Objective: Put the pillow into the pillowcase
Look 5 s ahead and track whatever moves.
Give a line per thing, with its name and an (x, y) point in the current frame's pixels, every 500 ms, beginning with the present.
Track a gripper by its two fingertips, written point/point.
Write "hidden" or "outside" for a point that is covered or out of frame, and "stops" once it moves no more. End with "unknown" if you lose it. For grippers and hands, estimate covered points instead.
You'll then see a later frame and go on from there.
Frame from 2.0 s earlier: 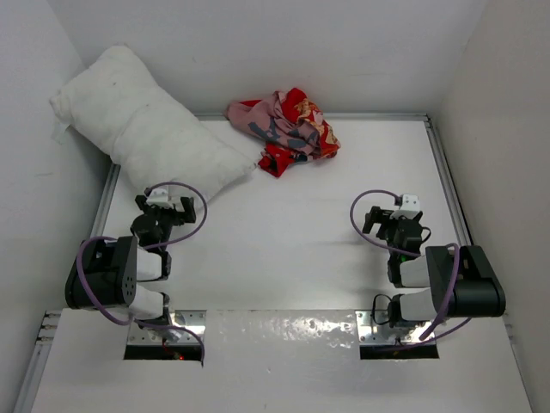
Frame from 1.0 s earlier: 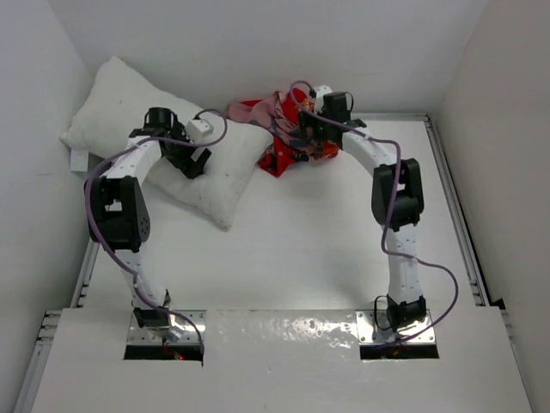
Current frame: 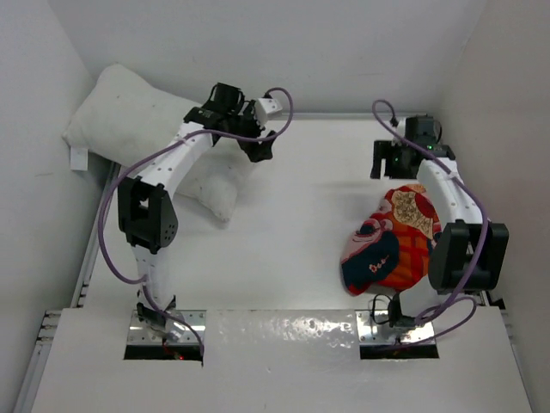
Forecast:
red patterned pillowcase: (395, 242) (400, 241) (389, 230) (298, 136) (318, 181) (321, 181) (322, 181) (342, 196) (346, 194) (361, 147) (361, 146)
robot's left gripper: (259, 135)/(270, 155) (241, 139)/(255, 155) (212, 124)/(231, 138) (186, 91)/(207, 103) (242, 134)/(256, 151) (253, 186)/(264, 203) (206, 136)/(226, 152) (190, 129)/(211, 142) (194, 120)/(215, 133) (195, 118)/(216, 130) (181, 146)/(196, 171)
robot's right gripper: (373, 174)/(397, 175) (342, 252)/(368, 240) (339, 235)/(340, 234) (388, 121)/(389, 121) (404, 182)/(406, 183) (325, 204)/(347, 186) (293, 160)/(314, 142) (342, 182)/(343, 182) (319, 141)/(320, 141) (391, 121)/(421, 128) (353, 166)/(373, 160)

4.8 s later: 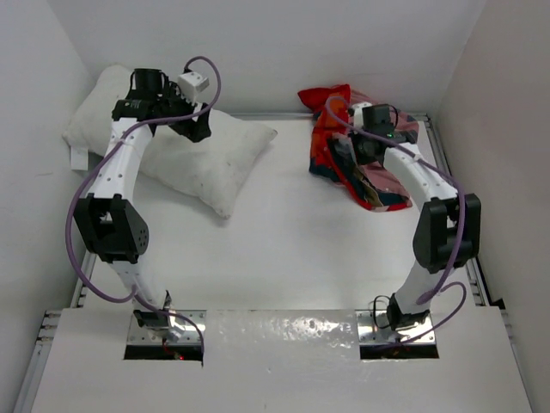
white pillow: (168, 143) (170, 146) (172, 149) (204, 171) (223, 183) (221, 187) (215, 195) (215, 196) (225, 189) (230, 183) (230, 182)
red patterned pillowcase: (361, 146) (361, 146) (361, 146) (357, 158) (355, 166) (357, 167) (355, 168) (354, 165) (352, 161) (351, 158) (352, 156)
robot's left gripper: (192, 120)/(210, 133) (179, 173)/(183, 202) (197, 182)/(197, 183) (254, 196)/(254, 222) (264, 122)/(272, 152) (275, 151)/(281, 174) (271, 180)/(271, 181) (279, 176)/(279, 177) (294, 158)/(295, 158) (268, 128)/(289, 135) (273, 135)/(275, 149)
robot's right gripper: (360, 159)/(364, 158) (354, 181)/(373, 176) (362, 171)/(362, 171) (347, 192)/(369, 192) (349, 158)/(373, 156) (339, 181)/(357, 180) (350, 184)/(351, 184) (345, 132)/(346, 132) (325, 149)/(326, 149) (300, 151)/(326, 147) (354, 209)/(369, 210)

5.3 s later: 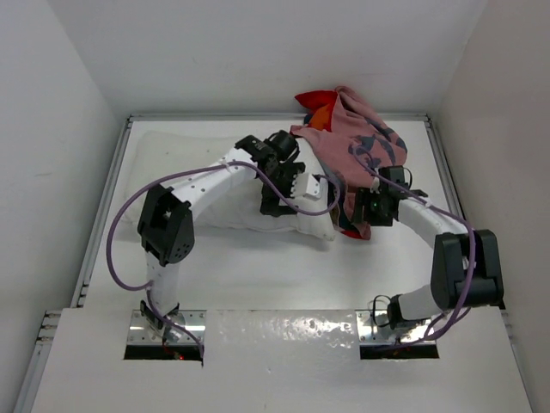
white pillow: (230, 182) (229, 183) (236, 186) (244, 187) (248, 189) (249, 189) stops
robot's left gripper: (283, 186)/(277, 215) (282, 200)/(282, 202) (297, 181)/(298, 183) (310, 175)/(312, 177) (322, 185)/(323, 187) (321, 186)/(322, 187) (319, 179)/(320, 180) (318, 183)/(319, 185) (318, 188)/(319, 190) (318, 188)/(319, 190) (322, 186)/(323, 187)
robot's right gripper: (352, 222)/(370, 224) (360, 225)/(360, 225) (334, 196)/(335, 196) (335, 236)/(336, 236) (355, 197)/(361, 197) (351, 191)/(356, 191) (353, 187)/(354, 187) (352, 191)/(361, 190) (357, 184)/(363, 183) (367, 177)/(370, 177) (356, 186)/(357, 186)

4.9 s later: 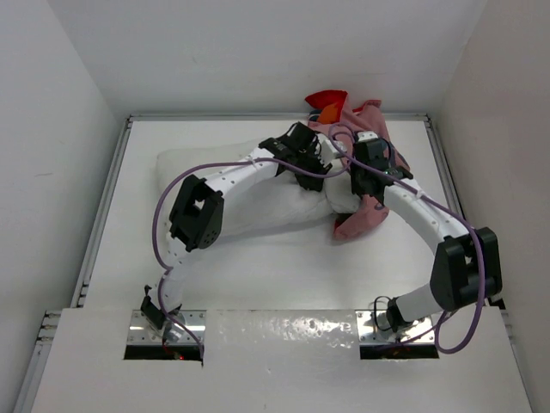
white pillow: (252, 188) (254, 188) (256, 193) (256, 191) (256, 191) (298, 224) (324, 232) (327, 232) (326, 231) (326, 226) (332, 213)
red patterned pillowcase: (358, 160) (356, 155) (361, 163) (361, 164) (361, 164) (341, 138) (328, 131) (336, 135) (337, 135) (333, 133) (312, 121)
robot's left gripper: (320, 187)/(321, 189) (328, 178)/(329, 179) (326, 178)/(335, 189) (268, 126)/(285, 144) (208, 126)/(225, 132) (263, 200)/(269, 210) (265, 169)/(270, 179) (262, 150)/(272, 157) (270, 148)/(280, 152) (281, 161)/(281, 161) (271, 151)/(271, 152)
robot's right gripper: (358, 186)/(359, 186) (328, 177)/(328, 177) (333, 197)/(349, 201) (343, 166)/(352, 168) (337, 172)/(345, 175) (319, 146)/(327, 148) (328, 146)/(348, 147) (293, 161)/(320, 157) (294, 179)/(324, 176) (313, 175)/(314, 175) (323, 137)/(324, 137)

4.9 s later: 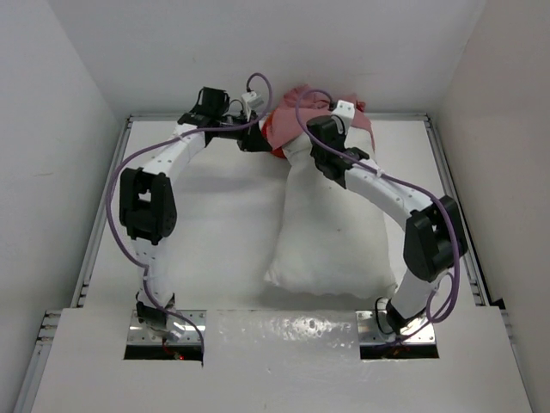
white pillow: (332, 213) (332, 213) (329, 214) (327, 215) (327, 215) (326, 216) (321, 217) (315, 222) (328, 221) stops
red patterned pillowcase: (315, 121) (291, 121) (277, 127) (268, 131) (268, 132) (268, 132) (267, 132) (267, 132) (273, 132) stops
robot's left gripper: (272, 149)/(273, 150) (263, 162)/(264, 163) (218, 201)/(221, 214) (272, 112)/(282, 127) (290, 131)/(291, 132) (284, 127)/(288, 130) (280, 124)/(281, 125) (297, 138)/(298, 139) (289, 169)/(290, 176) (220, 154)/(228, 160) (211, 170)/(230, 178)
robot's right gripper: (325, 144)/(326, 144) (294, 157)/(295, 157) (266, 169)/(295, 165) (324, 126)/(351, 127) (312, 151)/(317, 152) (311, 152)/(311, 152) (309, 153)/(310, 153) (291, 146)/(292, 146) (328, 144)/(333, 149) (335, 134)/(338, 134) (254, 203)/(276, 180)

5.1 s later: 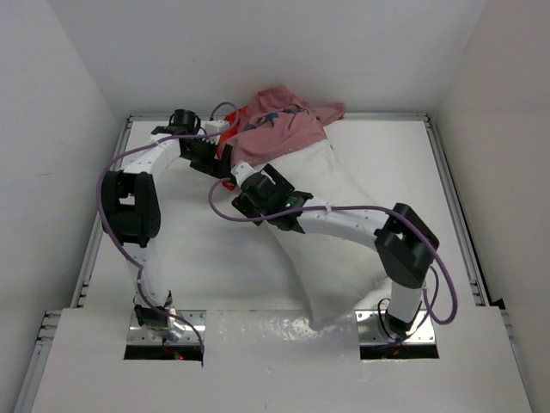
white pillow: (327, 222) (322, 205) (298, 193) (292, 189) (294, 196) (295, 200) (302, 197) (278, 211) (253, 221) (301, 228) (301, 229)
red patterned pillowcase: (273, 132) (274, 128) (258, 116) (249, 111) (232, 130) (219, 142) (221, 142) (209, 135) (205, 139) (235, 152) (232, 155)
robot's left gripper: (214, 172)/(232, 179) (234, 177)/(235, 177) (240, 142)/(241, 143) (231, 129)/(232, 130) (220, 181)/(225, 191) (156, 157)/(171, 167) (156, 159)/(171, 169) (117, 167)/(134, 164) (82, 129)/(105, 130) (212, 140)/(226, 157) (236, 155)/(237, 158)
robot's right gripper: (257, 207)/(278, 184) (274, 176)/(275, 176) (261, 113)/(262, 112) (269, 118)/(270, 117) (245, 165)/(267, 143) (220, 163)/(222, 127) (233, 197)/(230, 182) (206, 173)/(206, 173) (227, 139)/(227, 139) (296, 160)/(317, 163) (304, 157)/(331, 149)

